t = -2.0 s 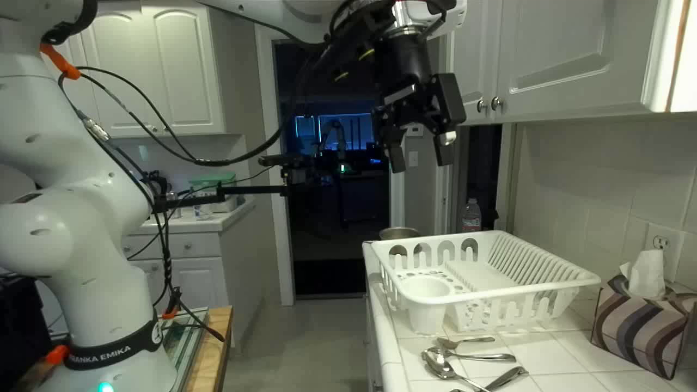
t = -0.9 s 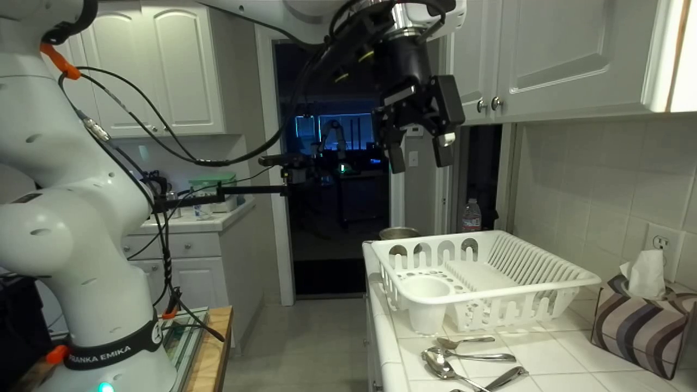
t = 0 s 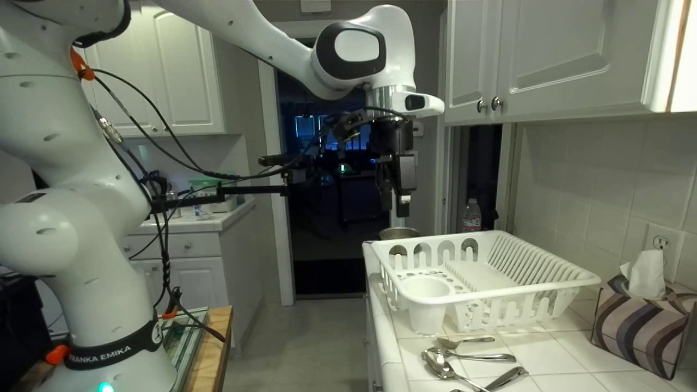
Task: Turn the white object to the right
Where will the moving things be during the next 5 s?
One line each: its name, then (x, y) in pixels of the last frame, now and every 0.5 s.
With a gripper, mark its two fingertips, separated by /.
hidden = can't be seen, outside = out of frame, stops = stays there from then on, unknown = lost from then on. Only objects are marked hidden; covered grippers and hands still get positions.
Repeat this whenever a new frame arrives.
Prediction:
white plastic dish rack: (480, 280) (480, 280) (480, 280) (480, 280) (480, 280) (480, 280) (480, 280) (485, 278) (489, 277) (494, 275) (498, 275)
gripper: (404, 217)/(389, 211) (400, 234)/(392, 220) (404, 237)/(394, 222) (405, 254)/(409, 236) (397, 268)/(408, 250) (389, 278)/(404, 262) (385, 282)/(402, 267) (388, 282)/(406, 268) (393, 280)/(411, 267) (402, 282)/(411, 276) (411, 280)/(411, 280)

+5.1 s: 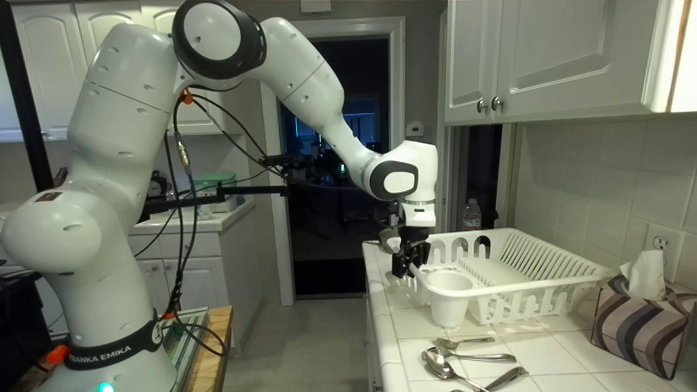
white plastic dish rack: (499, 274) (502, 274) (501, 276) (499, 277) (497, 279) (489, 278) (477, 277) (472, 282) stops
gripper: (411, 281)/(411, 281) (415, 279)/(415, 279) (418, 282)/(418, 282) (423, 281)/(423, 281) (427, 285)/(427, 285) (428, 285)/(428, 285) (430, 289)/(430, 289) (441, 300)/(441, 300) (443, 303)/(443, 303) (454, 309)/(454, 309) (463, 307)/(463, 307)

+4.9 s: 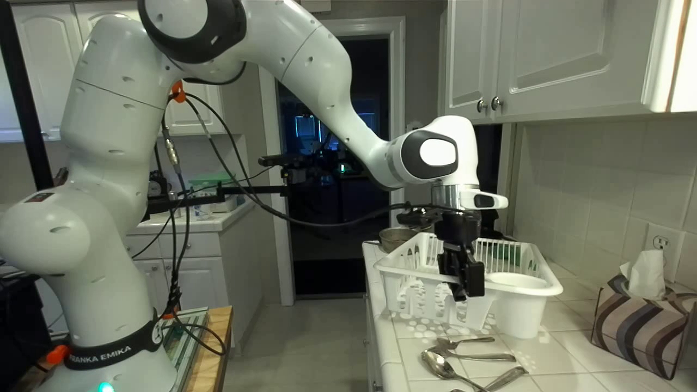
white plastic dish rack: (467, 282) (468, 282) (468, 281) (469, 278) (466, 274) (465, 276) (463, 278) (463, 279) (462, 278) (460, 273) (459, 265)
gripper: (462, 307)/(462, 307) (469, 308)/(469, 308) (475, 309)/(475, 309) (480, 306)/(480, 306) (482, 302)/(482, 302) (483, 307)/(483, 307) (482, 313)/(482, 313) (485, 314)/(485, 314) (490, 317)/(482, 315) (502, 306)/(475, 299) (506, 290)/(472, 281)

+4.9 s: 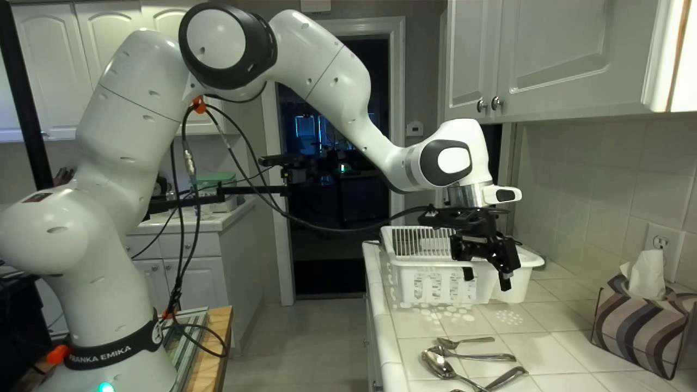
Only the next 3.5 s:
gripper: (506, 290)/(472, 281) (509, 299)/(474, 289) (492, 317)/(468, 297) (493, 308)/(475, 286) (496, 304)/(478, 282) (489, 288)/(475, 265) (476, 253)/(467, 232) (455, 233)/(446, 218)

